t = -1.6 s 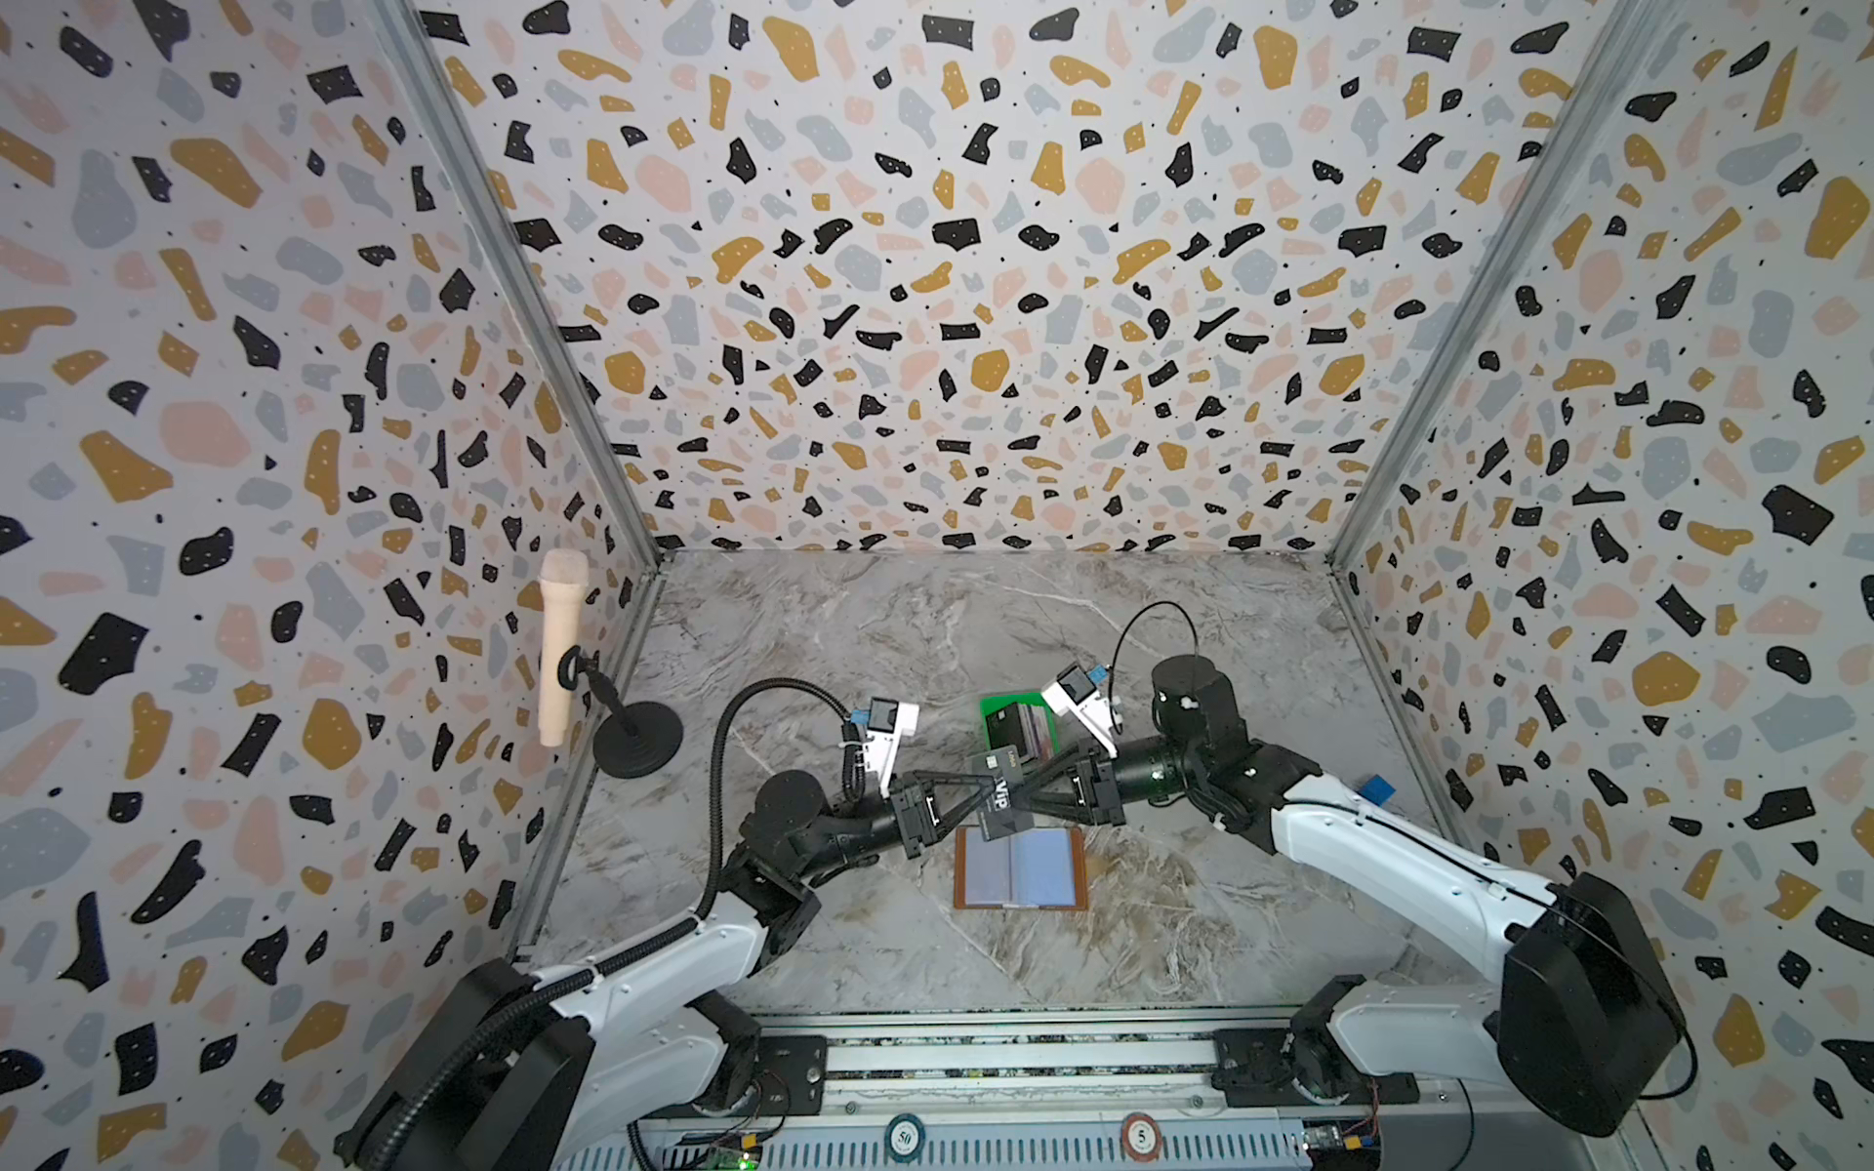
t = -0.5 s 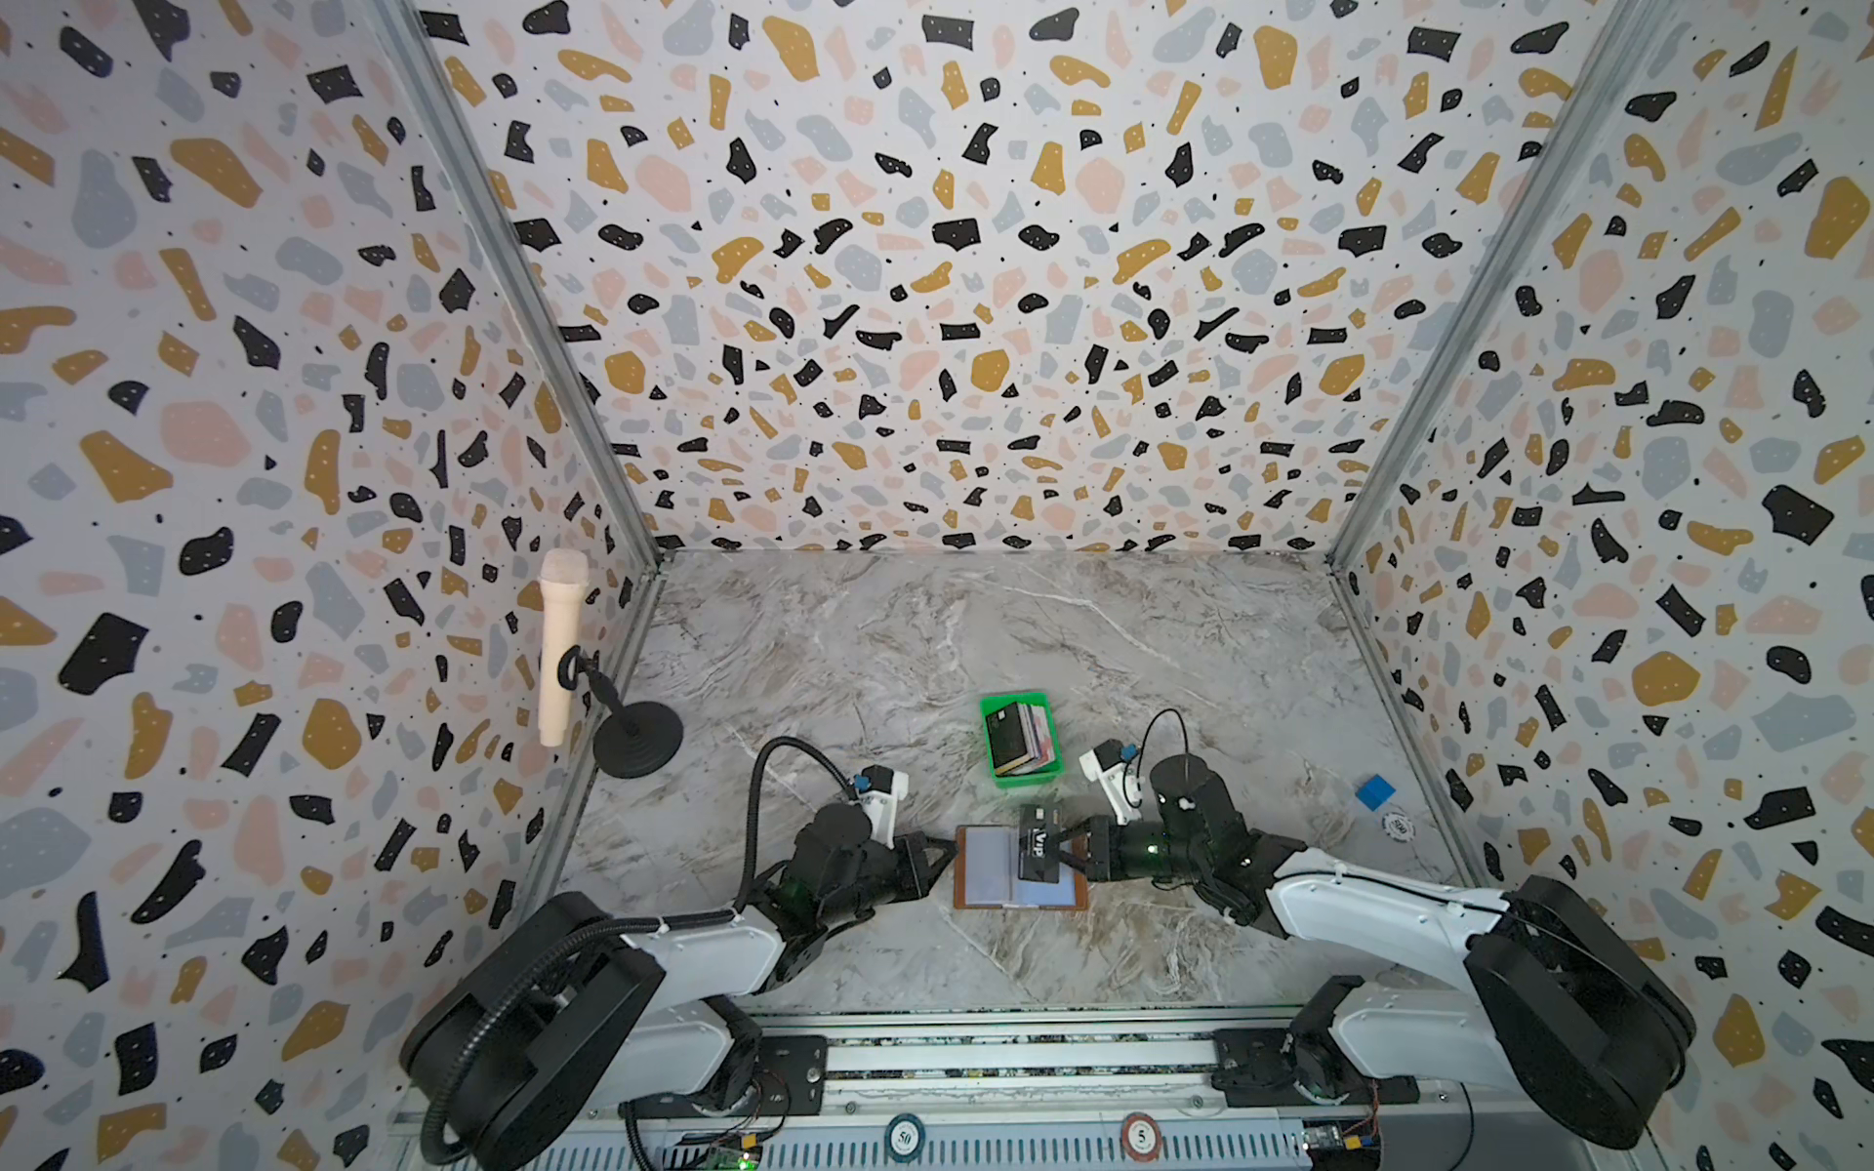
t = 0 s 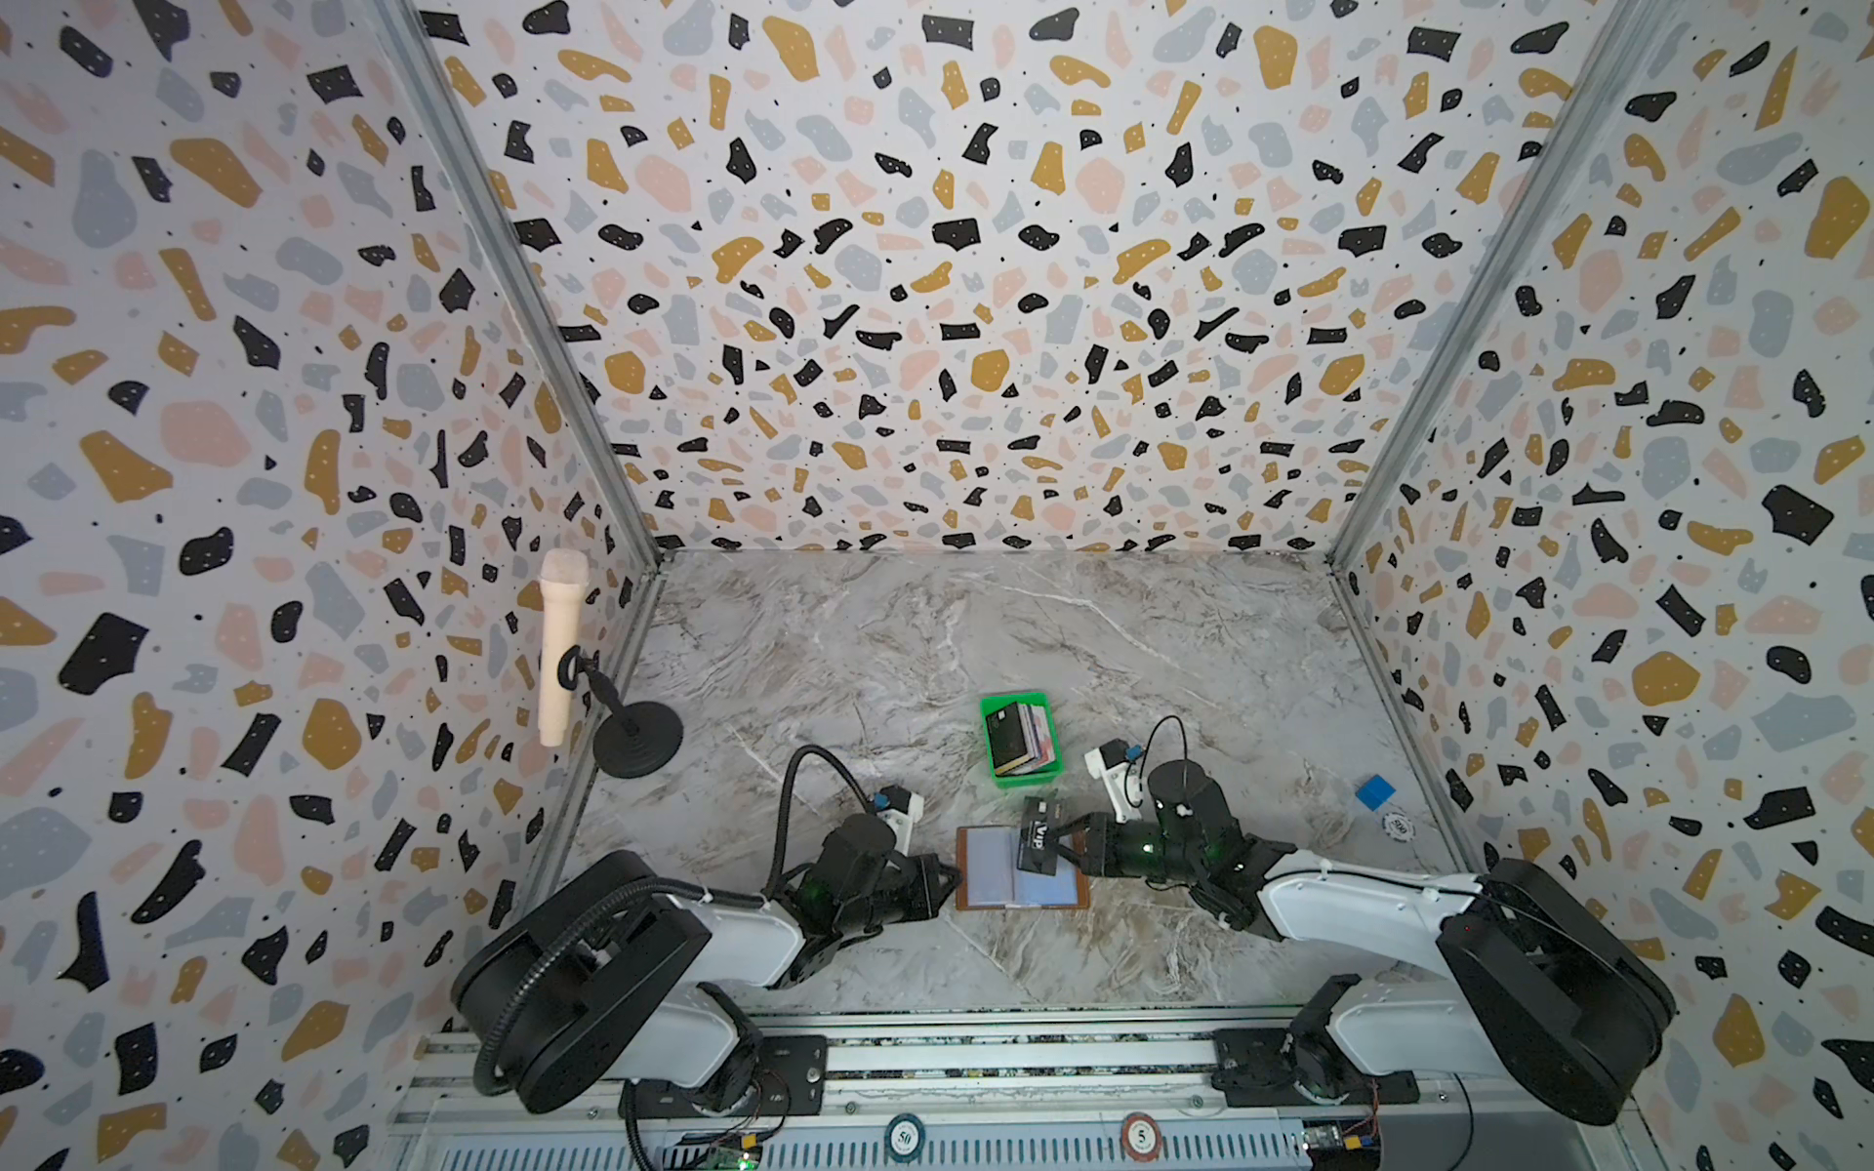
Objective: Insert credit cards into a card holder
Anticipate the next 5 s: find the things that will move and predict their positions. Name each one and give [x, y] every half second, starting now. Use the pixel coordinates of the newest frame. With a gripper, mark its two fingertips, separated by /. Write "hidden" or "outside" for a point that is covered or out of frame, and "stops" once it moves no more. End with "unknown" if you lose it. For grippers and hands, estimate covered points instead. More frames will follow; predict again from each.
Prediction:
black credit card: [1037, 837] [1038, 839] [1040, 843] [1037, 846] [1034, 846] [1031, 853] [1028, 860] [1025, 867] stops
robot's right gripper: [1045, 840]/[1045, 840] [1045, 844]/[1046, 844] [1045, 846]/[1045, 846] [1043, 849]/[1043, 849] [1039, 850]/[1040, 850] [1035, 855]/[1036, 856] [1036, 866]/[1037, 866] [1032, 871]/[1032, 871] stops

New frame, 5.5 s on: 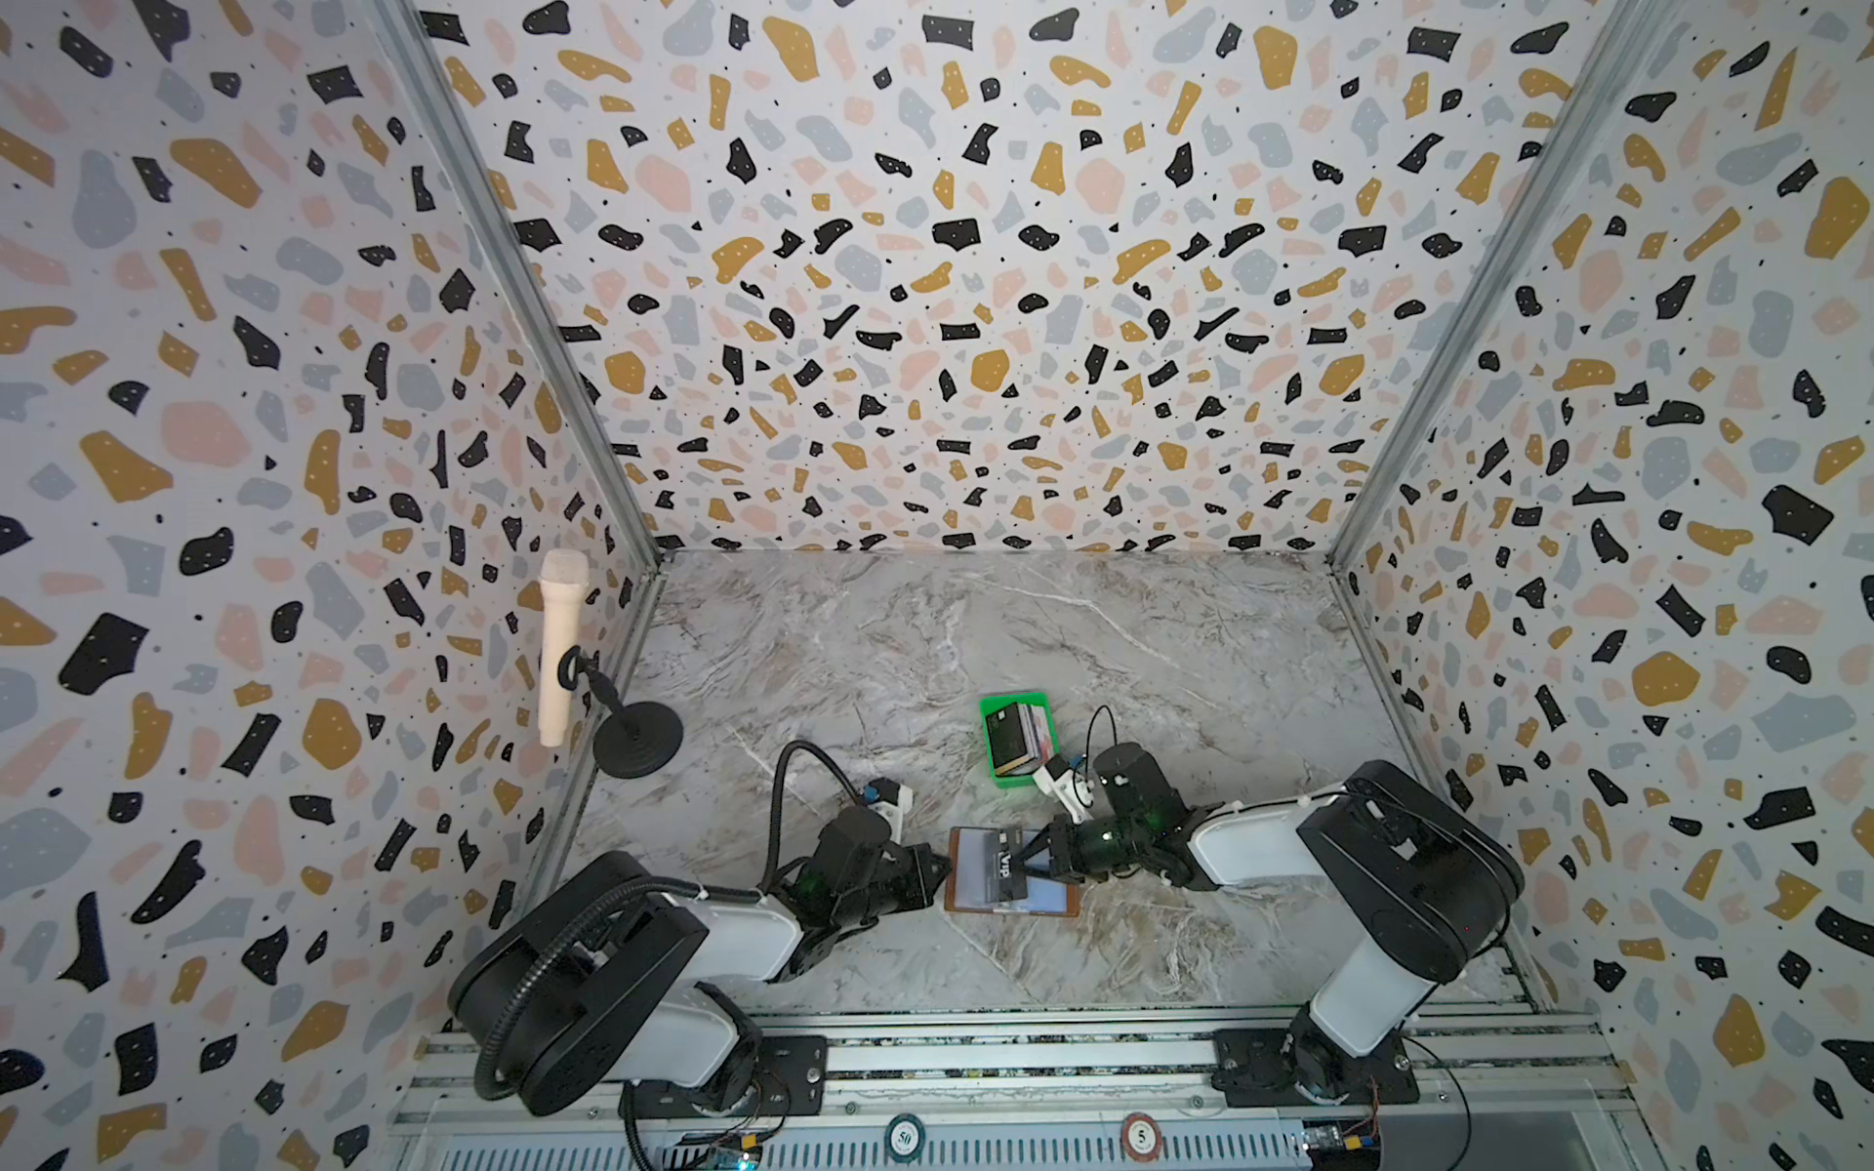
robot's right gripper: [1011, 868]/[1011, 868] [992, 864]/[1005, 866] [1013, 858]/[1029, 856] [1012, 854]/[1018, 852] [993, 869]/[998, 866] [1022, 838]/[1044, 829] [1036, 841]/[1059, 830] [1034, 843]/[1057, 830] [1039, 840]/[1043, 837] [1038, 833]/[1039, 832] [1012, 845]/[1035, 832]

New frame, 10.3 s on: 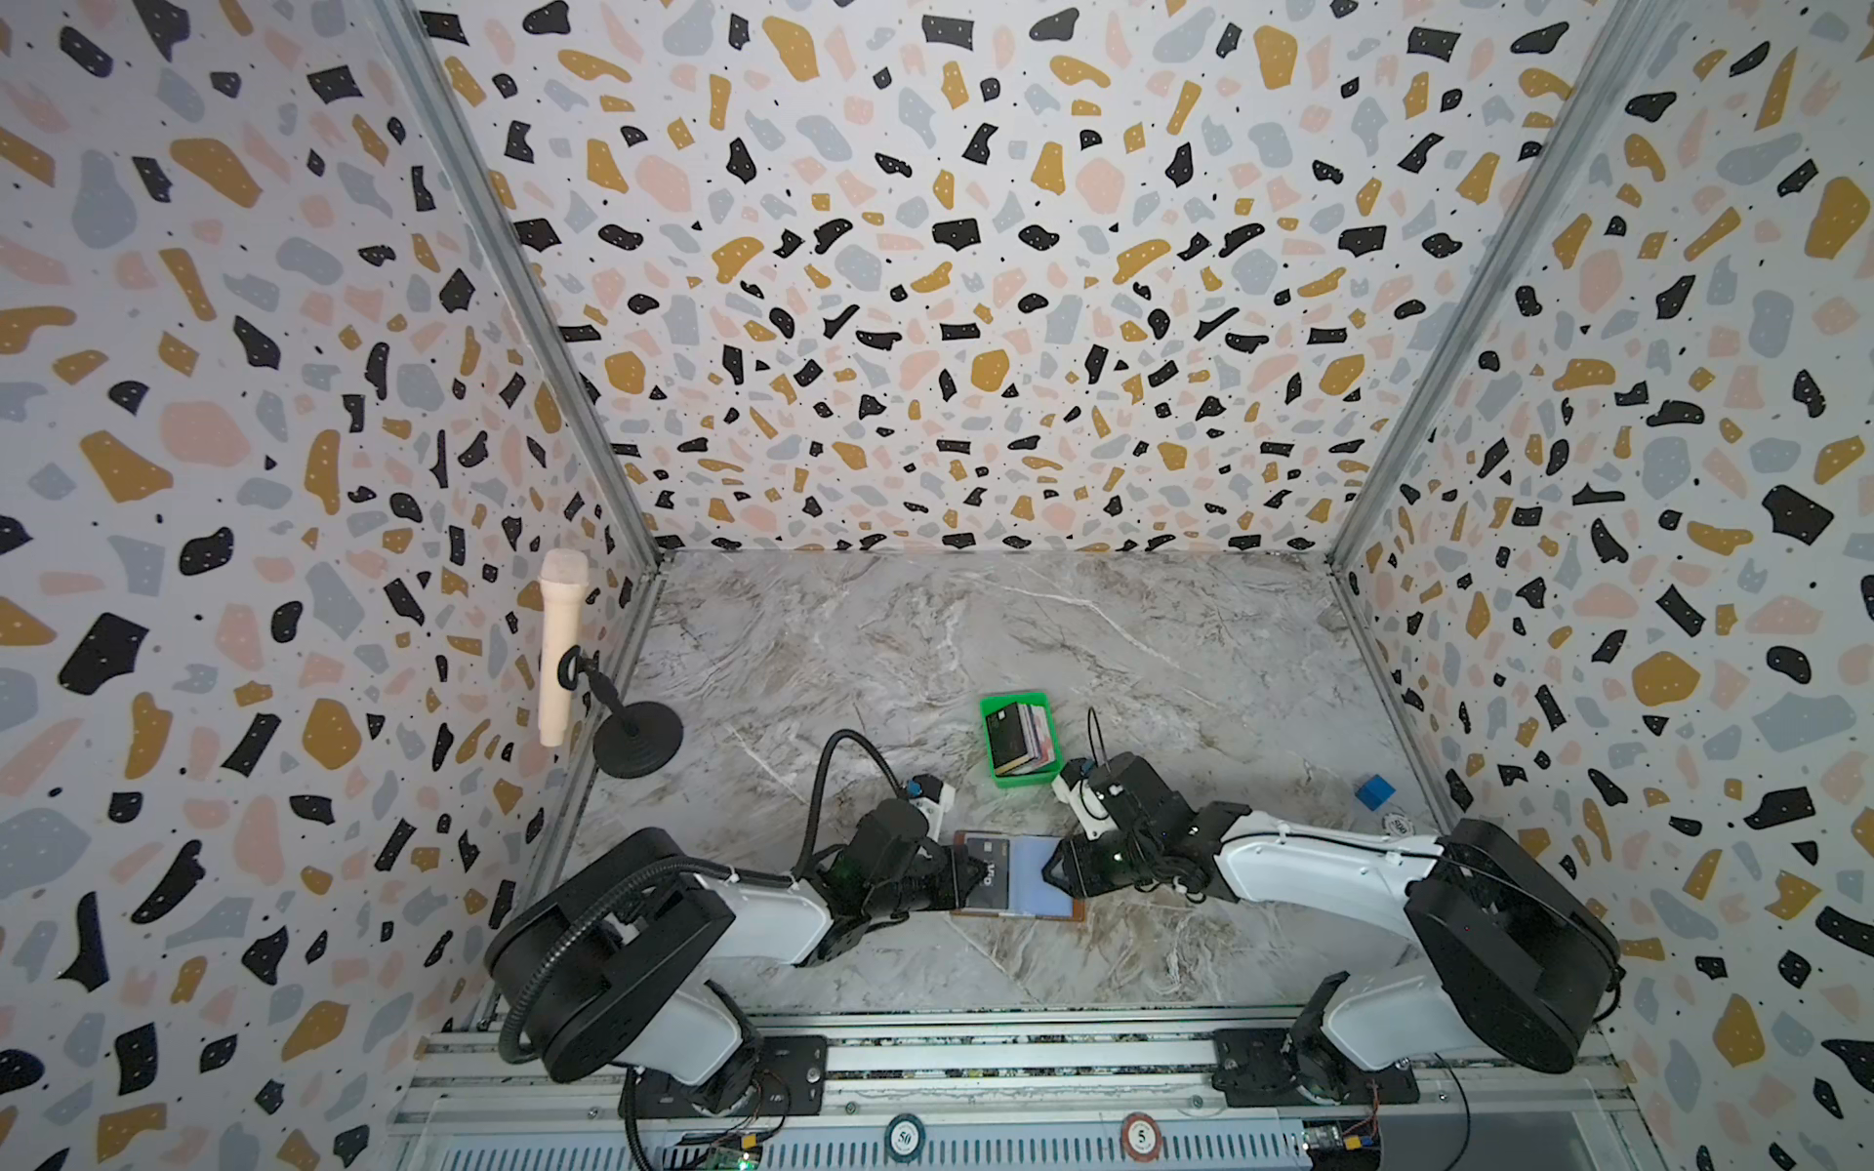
robot's right gripper: [1045, 875]/[1063, 870] [1042, 877]/[1062, 872] [1007, 878]/[1028, 871] [997, 881]/[1018, 873] [1000, 863]/[1022, 855] [1033, 844]/[1054, 833] [1042, 842]/[1043, 842] [1027, 843]/[1039, 836] [1034, 868]/[1056, 854] [1040, 858]/[1040, 858] [1038, 859]/[1039, 858]

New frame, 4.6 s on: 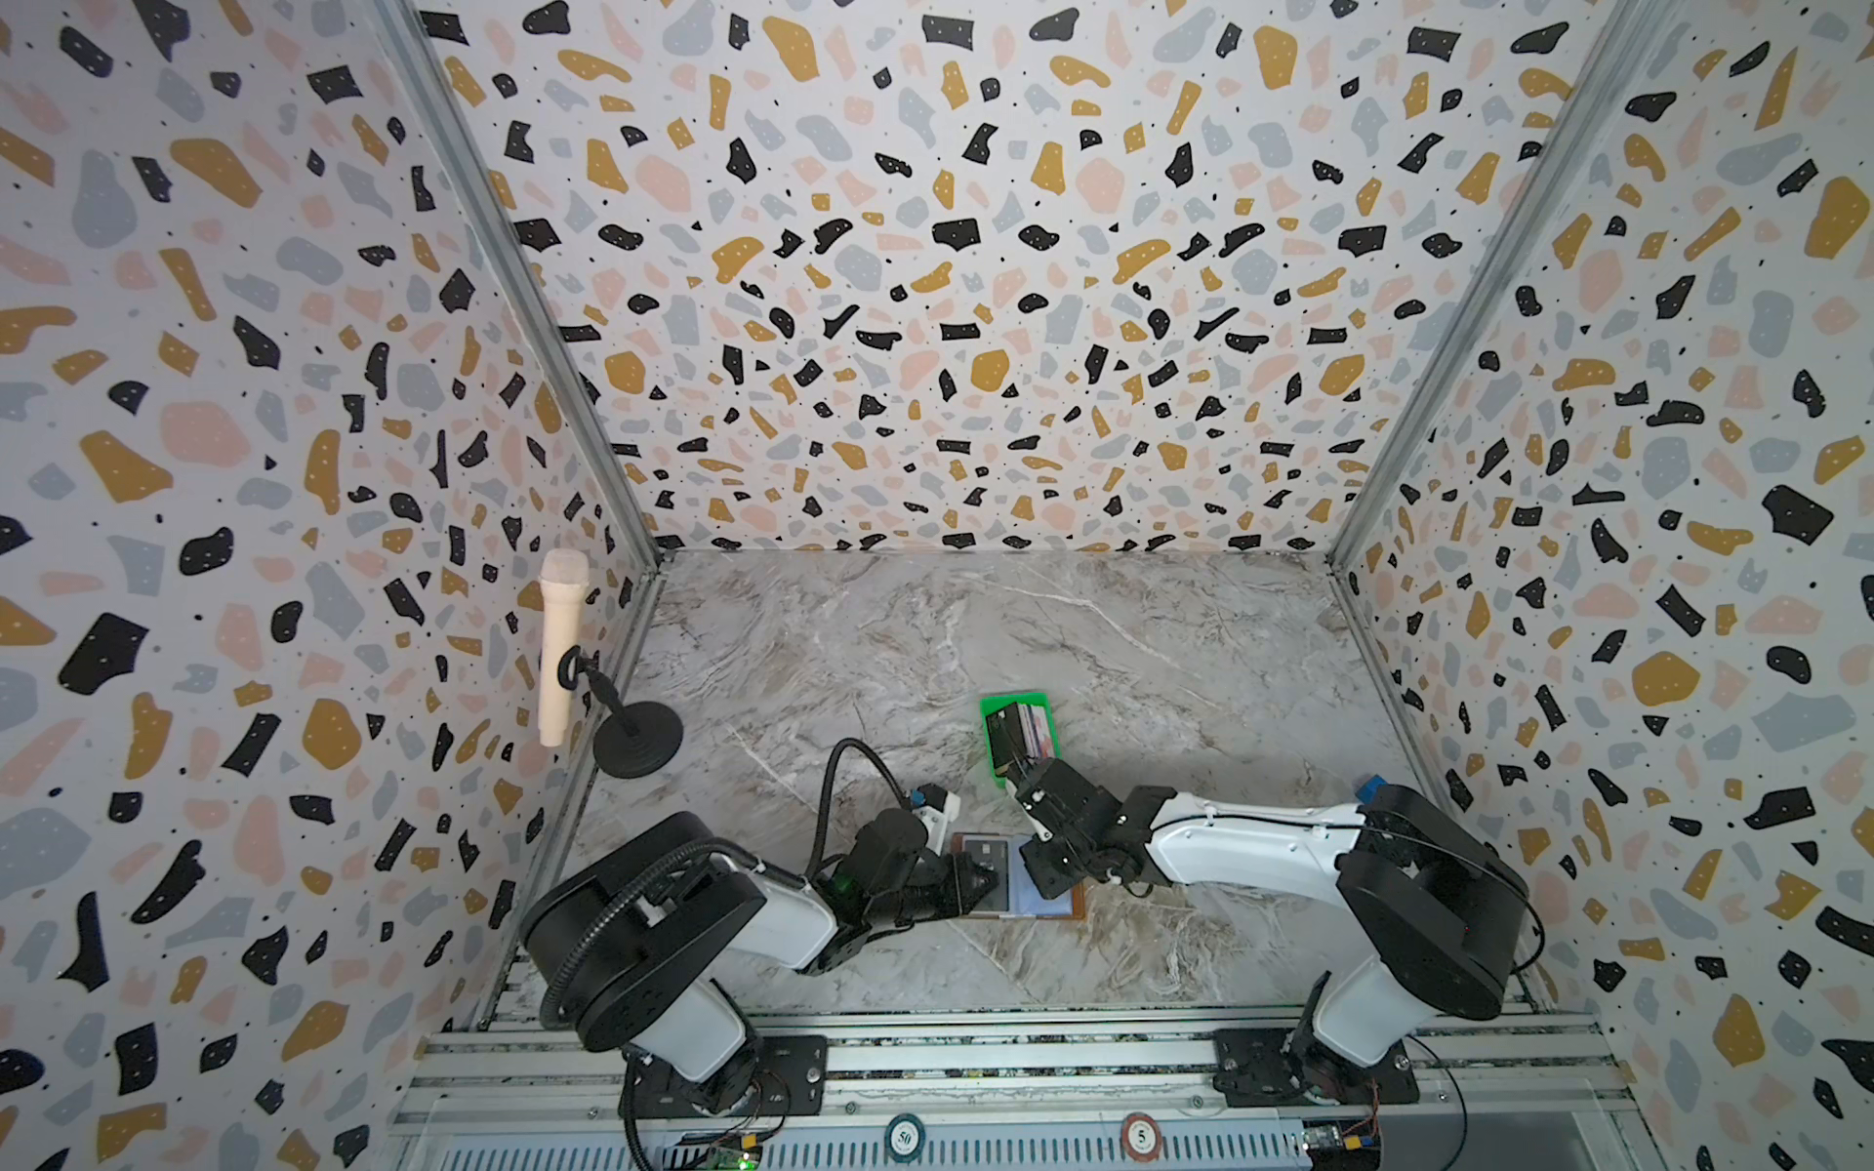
robot's left gripper: [996, 882]/[996, 882] [1026, 871]/[1026, 871] [1028, 886]/[1029, 886] [1032, 880]/[1033, 880] [1033, 880]/[1033, 880] [1034, 880]/[1034, 879] [1013, 879]/[1013, 879] [955, 868]/[955, 867] [961, 871]/[961, 871] [960, 863]/[961, 863] [990, 855]/[991, 855]
robot's right gripper: [1039, 858]/[1040, 857] [1038, 859]/[1039, 859] [1038, 858]/[1039, 857] [1045, 867]/[1067, 858] [1047, 882]/[1068, 874] [1041, 884]/[1062, 876] [1031, 884]/[1052, 876] [1025, 883]/[1045, 874] [997, 875]/[1016, 865] [964, 865]/[984, 853] [1027, 848]/[1048, 839]

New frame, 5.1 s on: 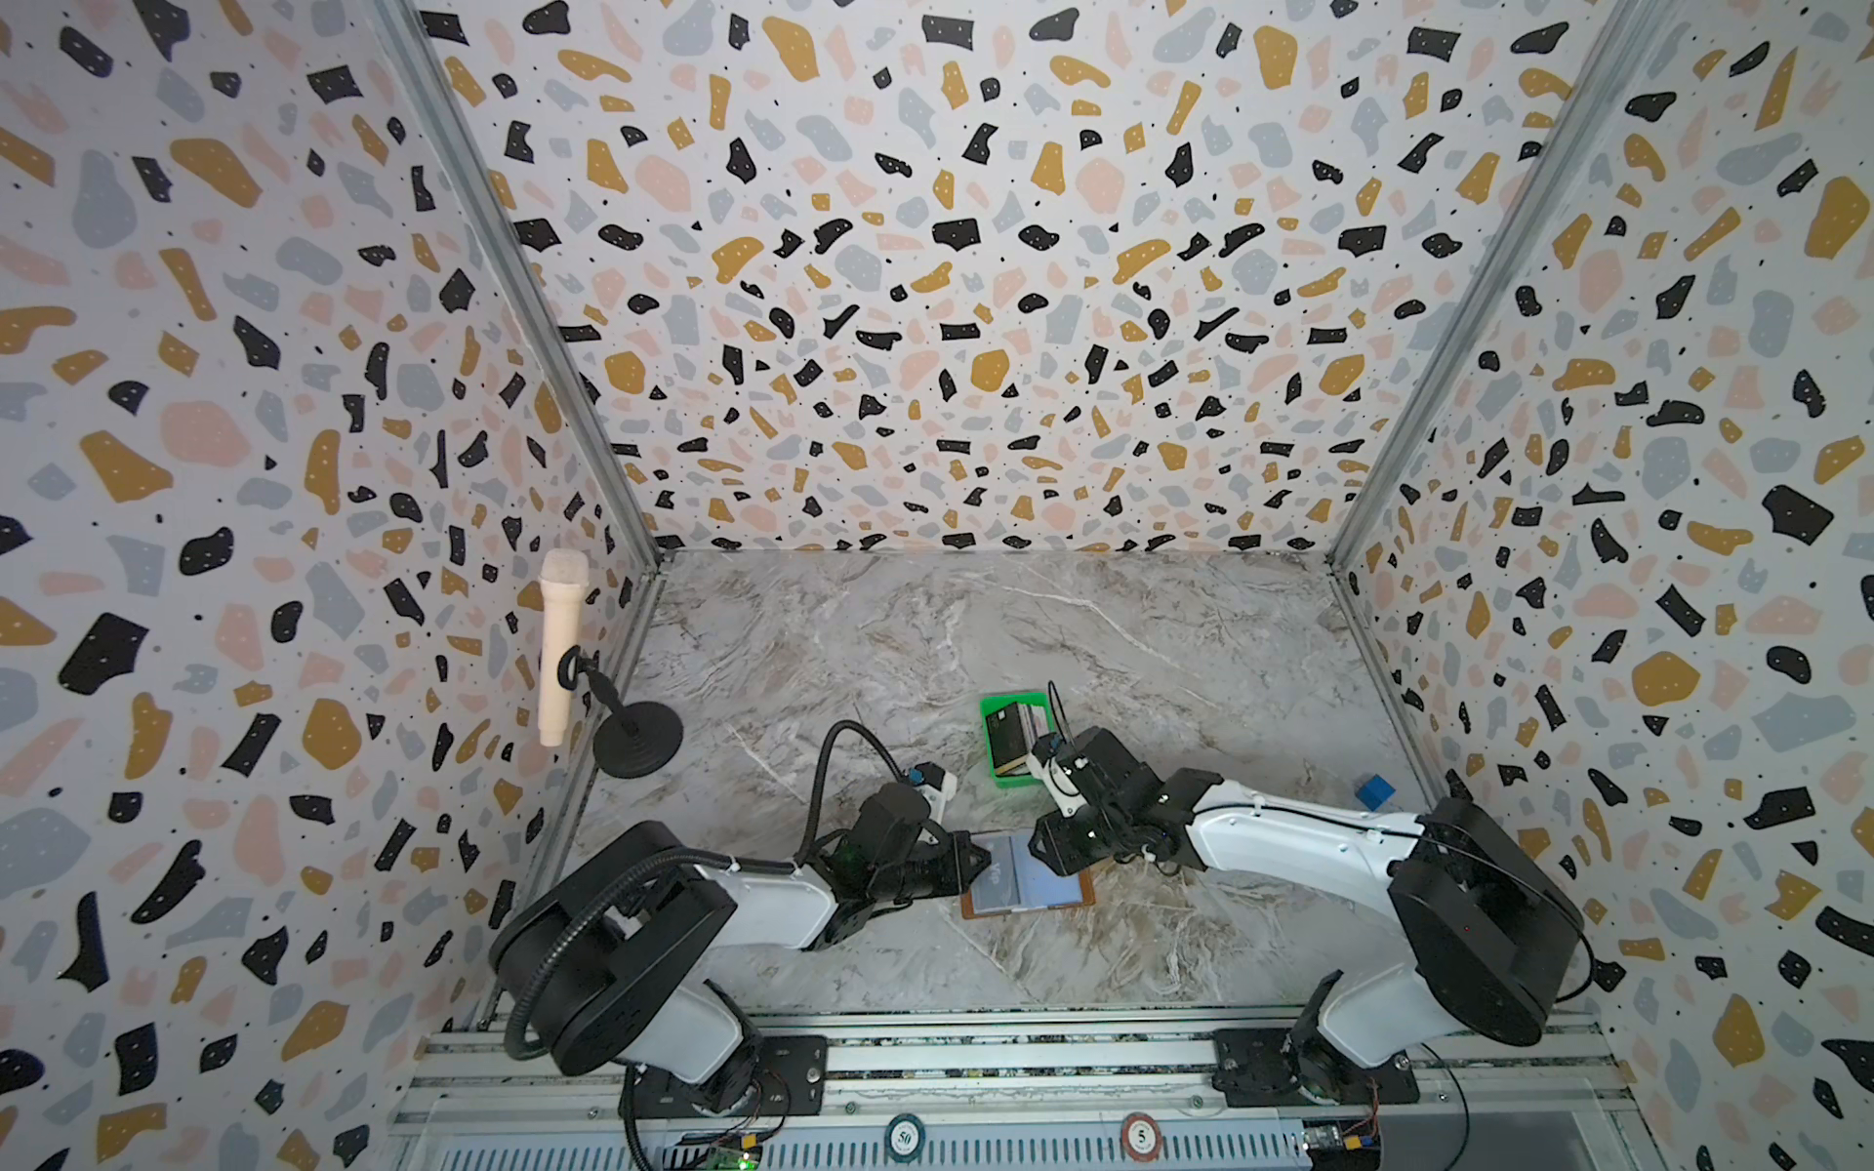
robot's left gripper: [988, 860]/[989, 860] [990, 860]/[991, 860] [993, 859]/[994, 859] [994, 860]/[995, 860] [995, 860]/[996, 860] [995, 835]/[995, 835] [968, 838]/[969, 838] [957, 872]/[957, 872] [974, 841]/[976, 841] [948, 793]/[963, 794] [933, 822]/[951, 822]
robot's right gripper: [1031, 849]/[1053, 839] [1044, 854]/[1067, 844] [1050, 858]/[1063, 852] [1046, 855]/[1049, 854] [1040, 851]/[1040, 851] [999, 864]/[1012, 856] [997, 841]/[1014, 830] [1044, 872]/[1060, 865] [1048, 830]/[1072, 820] [1032, 727]/[1063, 717] [1009, 732]/[1038, 721]

